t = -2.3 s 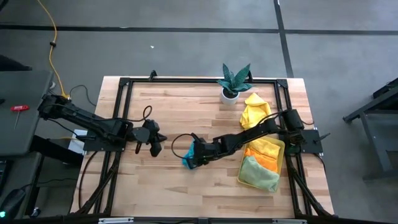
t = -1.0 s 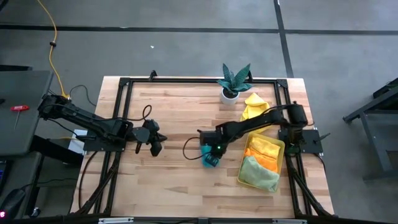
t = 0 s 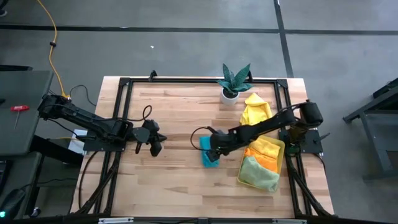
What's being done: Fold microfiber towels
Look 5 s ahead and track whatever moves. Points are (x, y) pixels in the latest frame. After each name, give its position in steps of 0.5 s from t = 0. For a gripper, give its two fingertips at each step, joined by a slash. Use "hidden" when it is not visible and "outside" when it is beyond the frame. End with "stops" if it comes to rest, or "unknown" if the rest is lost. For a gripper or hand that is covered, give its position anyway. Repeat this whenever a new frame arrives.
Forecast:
blue microfiber towel: (209, 151) (208, 152) (210, 150) (221, 148) (234, 147) (248, 147) (261, 146) stops
yellow microfiber towel: (256, 114) (256, 114) (256, 114) (256, 114) (256, 114) (256, 114) (256, 114) (256, 114) (256, 114) (252, 116) (245, 119)
robot's right gripper: (211, 156)/(219, 152) (207, 153)/(215, 150) (212, 151)/(213, 151) (220, 147)/(220, 147) (265, 149)/(265, 149) (264, 149)/(264, 149) (265, 146)/(266, 145) (267, 142)/(270, 134) (257, 118)/(258, 118) (250, 119)/(250, 119) (238, 125)/(238, 125)

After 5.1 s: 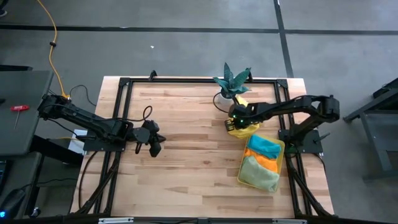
yellow microfiber towel: (244, 120) (222, 128) (202, 136) (185, 142) (186, 142) (187, 142) (188, 142) (192, 142) (198, 141) (203, 141) (203, 138)
robot's left gripper: (165, 140)/(165, 140) (165, 140)/(165, 140) (164, 143)/(164, 143) (163, 141)/(163, 141) (167, 134)/(167, 141) (171, 136)/(170, 142) (168, 135)/(168, 135) (169, 130)/(169, 130) (175, 116)/(175, 116) (202, 118)/(202, 118) (195, 116)/(195, 116)
robot's right gripper: (235, 126)/(235, 126) (217, 137)/(217, 137) (187, 151)/(187, 151) (201, 144)/(201, 144) (213, 142)/(213, 142) (212, 141)/(212, 141) (212, 141)/(212, 141) (207, 140)/(207, 140) (205, 144)/(206, 143) (205, 154)/(207, 146) (207, 156)/(209, 149)

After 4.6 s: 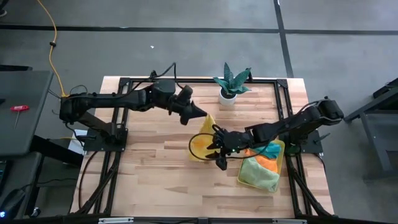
yellow microfiber towel: (204, 141) (203, 137) (202, 133) (201, 129) (200, 130) (198, 131) stops
robot's left gripper: (206, 115)/(206, 115) (192, 114)/(192, 114) (182, 111)/(182, 111) (181, 109)/(181, 109) (167, 113)/(167, 113) (164, 128)/(164, 128) (167, 128)/(167, 128) stops
robot's right gripper: (206, 155)/(207, 148) (207, 155)/(209, 149) (202, 154)/(203, 152) (195, 149)/(196, 149) (212, 151)/(212, 151) (217, 142)/(217, 142) (205, 160)/(205, 160) (211, 159)/(215, 152) (209, 154)/(214, 150) (205, 147)/(210, 144) (206, 148)/(207, 148)

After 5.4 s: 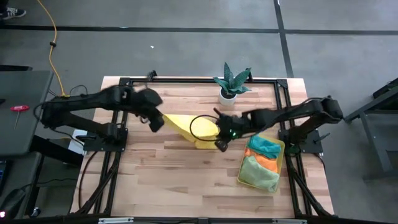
yellow microfiber towel: (197, 129) (187, 110) (173, 101) (160, 104) (160, 104) (160, 104) (160, 104) (163, 107) (165, 110) (169, 112) (181, 111)
robot's left gripper: (163, 116)/(163, 116) (147, 92)/(147, 92) (132, 90)/(132, 90) (136, 119)/(136, 119) (142, 125)/(142, 125) (142, 125)/(142, 125) (142, 125)/(142, 125) (142, 125)/(142, 125) (142, 125)/(142, 125) (143, 113)/(143, 113) (146, 100)/(146, 100)
robot's right gripper: (216, 137)/(216, 137) (224, 104)/(224, 104) (227, 113)/(227, 113) (219, 138)/(219, 138) (194, 127)/(194, 127) (184, 122)/(184, 115) (181, 118)/(180, 113) (182, 119)/(181, 115) (180, 116)/(180, 115) (197, 110)/(197, 110) (211, 102)/(211, 102)

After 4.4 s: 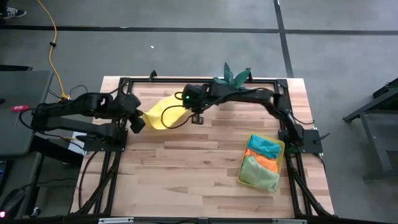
yellow microfiber towel: (167, 112) (179, 111) (184, 107) (182, 104) (183, 122) (188, 132) (188, 137) (188, 139) (190, 135) stops
robot's left gripper: (143, 114)/(143, 114) (146, 105)/(146, 105) (136, 78)/(136, 78) (134, 97)/(134, 97) (139, 128)/(139, 128) (151, 143)/(151, 143) (147, 166)/(147, 166) (154, 140)/(154, 140) (155, 122)/(155, 122) (158, 121)/(158, 121) (154, 118)/(158, 119)
robot's right gripper: (192, 110)/(192, 110) (208, 107)/(208, 107) (220, 86)/(220, 86) (219, 114)/(219, 114) (218, 142)/(218, 142) (221, 153)/(221, 153) (224, 164)/(224, 164) (222, 143)/(222, 143) (226, 129)/(226, 129) (227, 127)/(227, 127) (225, 123)/(232, 122)

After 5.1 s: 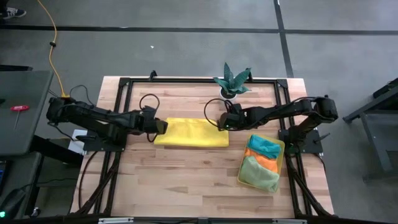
blue microfiber towel: (264, 147) (264, 147) (264, 147) (264, 147) (256, 141) (256, 141) (254, 142) (254, 142) (256, 142) (262, 144) (262, 144)
yellow basket of folded towels: (261, 162) (261, 162) (261, 162) (261, 162) (253, 157) (252, 158) (252, 158) (252, 158) (254, 158) (261, 160) (261, 159)
robot's left gripper: (153, 117)/(157, 118) (159, 123)/(164, 128) (167, 135)/(170, 140) stops
robot's right gripper: (225, 122)/(232, 121) (224, 133)/(231, 131) (223, 137)/(229, 135) (223, 140)/(230, 138) (215, 137)/(221, 137) (217, 138)/(221, 138) (220, 138)/(224, 136) (224, 149)/(226, 146) (230, 154)/(230, 154) (238, 157)/(238, 157) (227, 140)/(231, 138)

